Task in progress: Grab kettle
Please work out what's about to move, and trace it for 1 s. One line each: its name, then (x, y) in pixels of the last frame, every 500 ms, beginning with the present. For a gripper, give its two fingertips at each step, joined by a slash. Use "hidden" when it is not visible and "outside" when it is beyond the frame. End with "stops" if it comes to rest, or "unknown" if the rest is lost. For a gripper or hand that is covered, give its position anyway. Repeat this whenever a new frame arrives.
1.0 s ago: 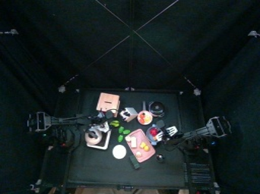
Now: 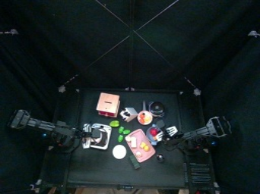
robot's left gripper: (98, 134)/(97, 143) (96, 132)/(94, 142) (94, 131)/(93, 138)

